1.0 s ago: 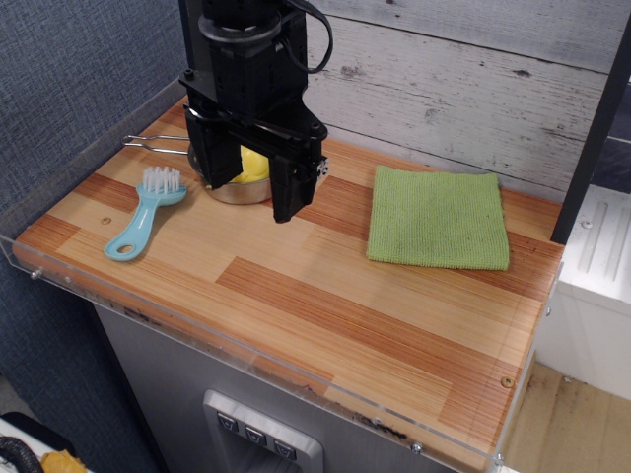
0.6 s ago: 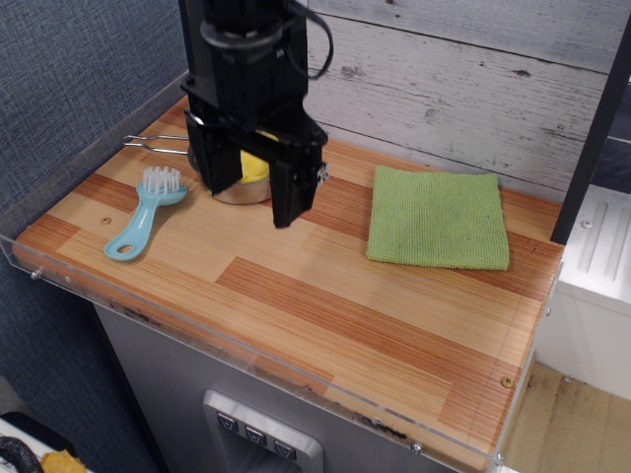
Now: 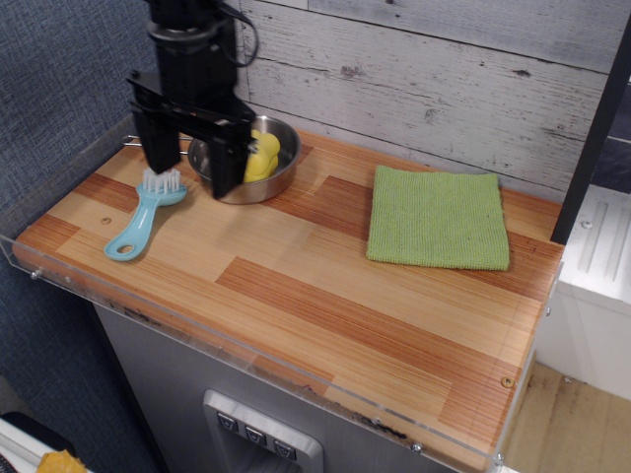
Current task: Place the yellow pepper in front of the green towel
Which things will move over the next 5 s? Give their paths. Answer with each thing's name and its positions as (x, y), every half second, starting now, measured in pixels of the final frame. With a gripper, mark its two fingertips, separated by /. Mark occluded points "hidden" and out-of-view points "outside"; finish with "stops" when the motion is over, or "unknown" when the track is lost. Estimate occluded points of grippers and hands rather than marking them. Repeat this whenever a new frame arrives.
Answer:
yellow bell pepper: (248, 158) (248, 158) (248, 158) (253, 154) (253, 153) (253, 153) (252, 154) (252, 154) (246, 157) (229, 125) (310, 67)
black robot gripper: (161, 170)/(221, 196) (160, 146)/(218, 167) (151, 149)/(209, 165) (160, 136)/(219, 151) (162, 118)/(223, 131) (195, 130)/(253, 145) (212, 133)/(268, 153) (217, 140)/(271, 161) (209, 159)/(264, 180) (191, 126)/(251, 147) (268, 66)/(336, 97)

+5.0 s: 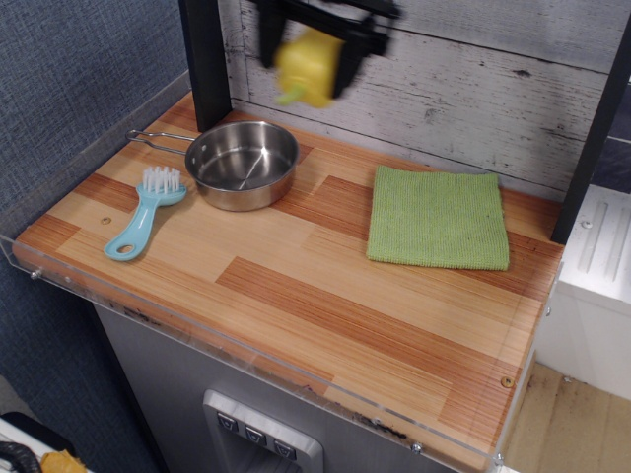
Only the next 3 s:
yellow bell pepper: (310, 67) (415, 217) (404, 312) (389, 325) (380, 332) stops
black robot gripper: (268, 66)/(336, 97) (366, 215)/(441, 259) (354, 319)/(438, 357) (339, 317)/(425, 347) (326, 260)/(419, 299) (289, 194)/(384, 234) (281, 182)/(372, 224)

